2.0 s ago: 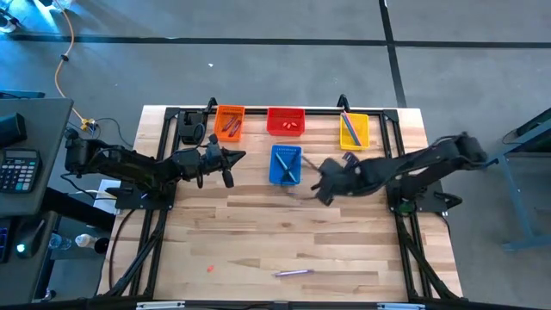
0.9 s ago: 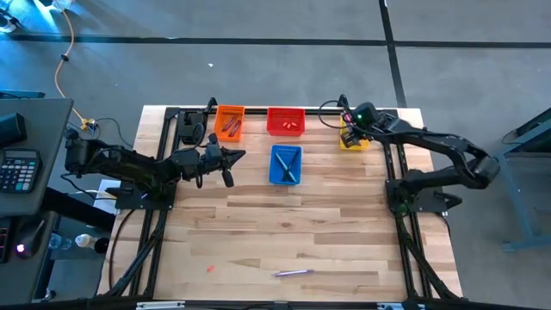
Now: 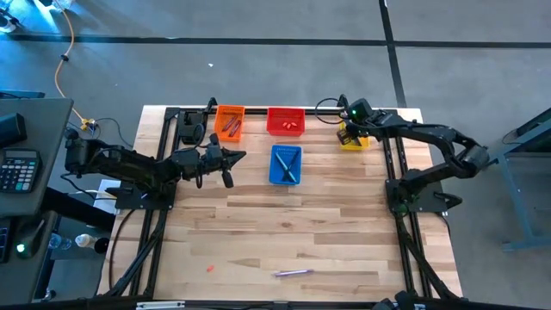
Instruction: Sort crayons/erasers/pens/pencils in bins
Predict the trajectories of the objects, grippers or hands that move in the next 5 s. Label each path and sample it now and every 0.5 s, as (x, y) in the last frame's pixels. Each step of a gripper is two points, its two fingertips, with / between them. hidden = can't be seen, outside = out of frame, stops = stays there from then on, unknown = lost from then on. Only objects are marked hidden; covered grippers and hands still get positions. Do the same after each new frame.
robot's left gripper: (246, 153)/(246, 153) (248, 166)/(248, 166) (240, 197)/(240, 197) (217, 235)/(217, 235) (206, 262)/(207, 266) (210, 263)/(213, 270) (211, 262)/(211, 262) (245, 220)/(245, 220) (273, 149)/(273, 149) (285, 123)/(285, 123) (283, 120)/(283, 121)
robot's right gripper: (350, 130)/(355, 127) (334, 137)/(334, 136) (314, 159)/(314, 159) (307, 175)/(307, 175) (302, 188)/(302, 188) (293, 194)/(293, 194) (293, 194)/(293, 194) (296, 190)/(296, 190) (296, 185)/(296, 185) stops

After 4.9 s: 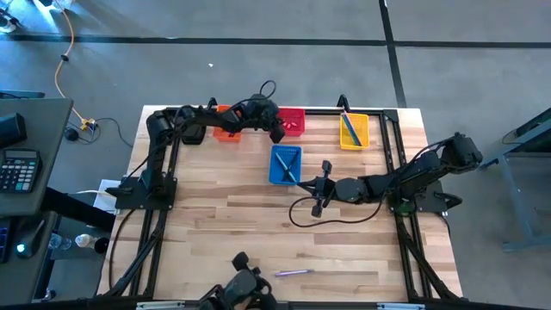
robot's left gripper: (283, 121)/(283, 121) (282, 119)/(284, 121) (285, 127)/(285, 127) (264, 166)/(264, 166) (246, 175)/(246, 175) (245, 174)/(245, 174) stops
robot's right gripper: (297, 184)/(297, 184) (298, 184)/(298, 184) (298, 183)/(298, 183) (294, 183)/(294, 183) (293, 213)/(293, 213) (294, 255)/(295, 250) (302, 275)/(303, 265) (302, 275)/(302, 268) (303, 265)/(303, 265) (299, 215)/(299, 214) (294, 163)/(294, 163)

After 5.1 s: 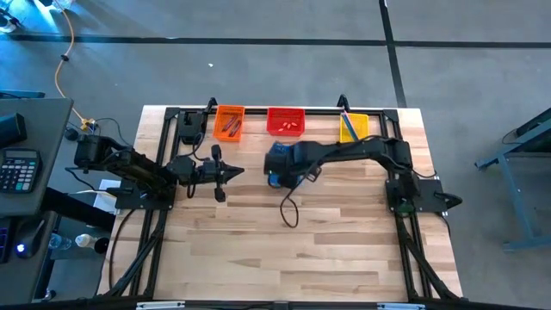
robot's left gripper: (245, 171)/(245, 171) (244, 168)/(244, 168) (244, 168)/(244, 168) (242, 166)/(242, 166) (239, 165)/(239, 165) (238, 165)/(238, 165) (234, 161)/(234, 161) (227, 156)/(227, 156) (215, 153)/(215, 153) (216, 159)/(216, 159) (217, 160)/(217, 160)
robot's right gripper: (293, 160)/(293, 160) (289, 156)/(288, 156) (291, 157)/(288, 155) (287, 159)/(285, 157) (271, 161)/(271, 161) (309, 148)/(309, 148) (340, 145)/(340, 145) (348, 144)/(348, 144) (356, 141)/(356, 141) stops

